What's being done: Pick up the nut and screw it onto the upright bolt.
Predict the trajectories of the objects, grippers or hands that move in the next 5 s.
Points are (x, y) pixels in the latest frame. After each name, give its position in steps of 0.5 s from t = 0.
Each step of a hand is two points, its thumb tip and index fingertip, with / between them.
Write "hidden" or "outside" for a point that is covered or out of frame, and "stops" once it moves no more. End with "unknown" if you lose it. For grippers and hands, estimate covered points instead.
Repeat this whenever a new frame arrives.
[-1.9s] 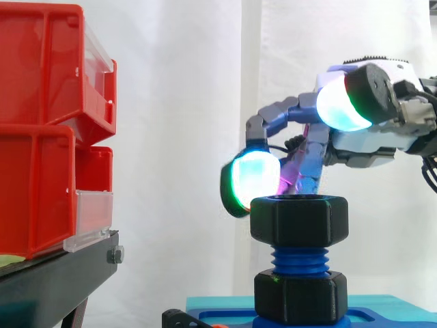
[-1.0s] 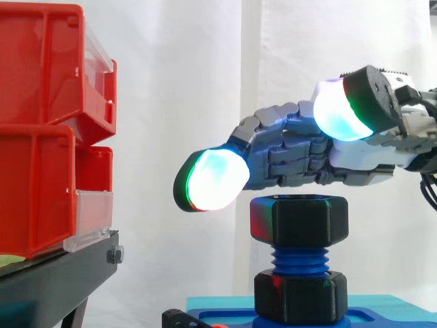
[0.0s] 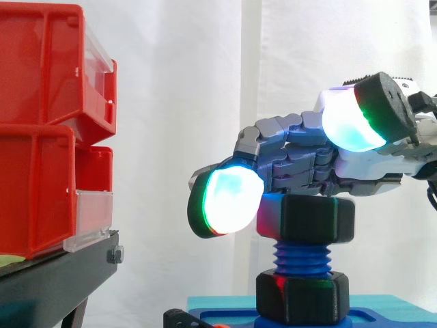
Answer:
five-fingered robot hand: (334, 126)/(222, 224) (330, 127)/(239, 226) (331, 137)/(256, 232) (329, 135)/(276, 228) (327, 128)/(292, 216) (331, 121)/(260, 204) (337, 113)/(215, 192) (339, 114)/(207, 197) (338, 121)/(214, 209) (339, 125)/(228, 218) (336, 127)/(247, 220)

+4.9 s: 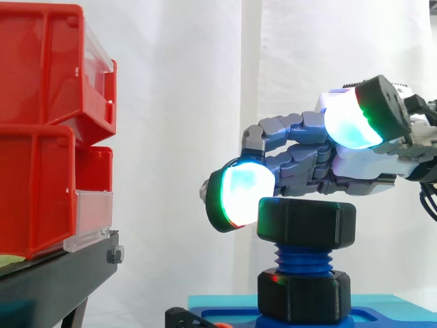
black hex nut: (306, 223) (304, 223) (300, 225) (297, 228) (297, 228) (297, 228) (304, 225) (307, 225) (303, 223) (301, 226) (298, 229)
five-fingered robot hand: (336, 125)/(242, 219) (334, 135)/(269, 226) (333, 143)/(293, 230) (333, 141)/(302, 224) (335, 131)/(244, 214) (343, 135)/(218, 225) (345, 138)/(238, 234) (343, 141)/(249, 236) (339, 150)/(281, 249) (335, 140)/(257, 228) (330, 130)/(234, 208)

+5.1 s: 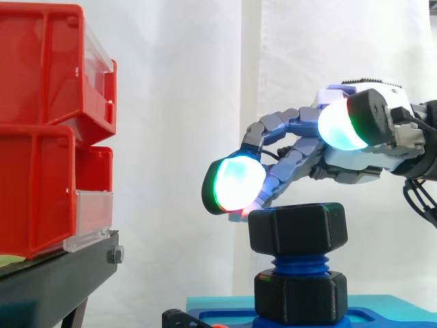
five-fingered robot hand: (329, 128)/(229, 204) (333, 128)/(227, 207) (337, 128)/(224, 211) (341, 127)/(222, 215) (337, 140)/(232, 220) (330, 148)/(266, 224) (329, 141)/(244, 216) (329, 112)/(210, 184) (338, 113)/(212, 194) (349, 123)/(222, 217) (348, 125)/(234, 223)

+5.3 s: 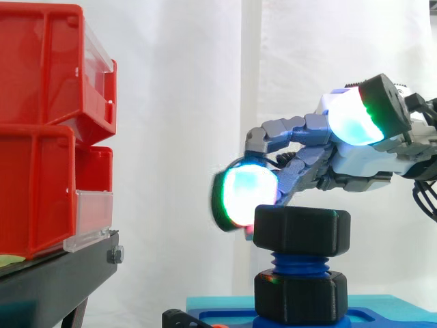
five-fingered robot hand: (339, 122)/(245, 219) (339, 137)/(290, 229) (339, 127)/(264, 213) (339, 118)/(238, 197) (339, 109)/(212, 180) (339, 120)/(216, 196) (339, 132)/(220, 211) (339, 143)/(225, 226) (334, 146)/(256, 230) (329, 149)/(288, 234) (328, 144)/(286, 232)

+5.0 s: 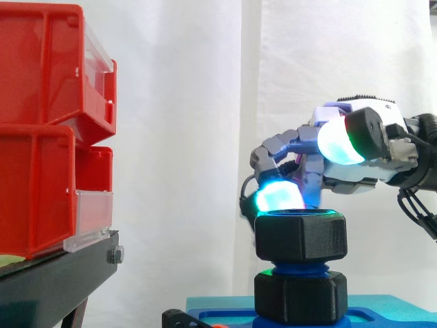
five-fingered robot hand: (328, 144)/(286, 232) (330, 115)/(205, 174) (337, 121)/(203, 191) (333, 135)/(203, 217) (337, 148)/(231, 241) (333, 159)/(262, 250) (331, 159)/(265, 245) (329, 153)/(251, 230) (328, 142)/(209, 198) (334, 151)/(213, 217) (341, 161)/(218, 235)

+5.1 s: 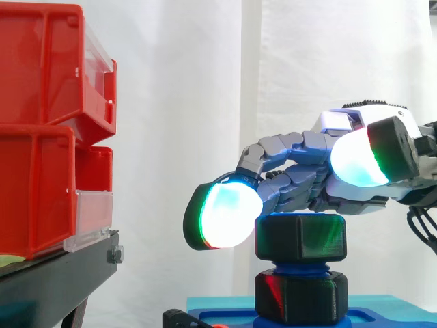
five-fingered robot hand: (342, 163)/(218, 239) (334, 164)/(237, 242) (327, 175)/(292, 248) (325, 159)/(253, 221) (330, 147)/(214, 205) (341, 155)/(221, 224) (344, 163)/(237, 240) (341, 168)/(251, 247) (339, 174)/(268, 256) (338, 176)/(291, 257) (335, 160)/(283, 232)

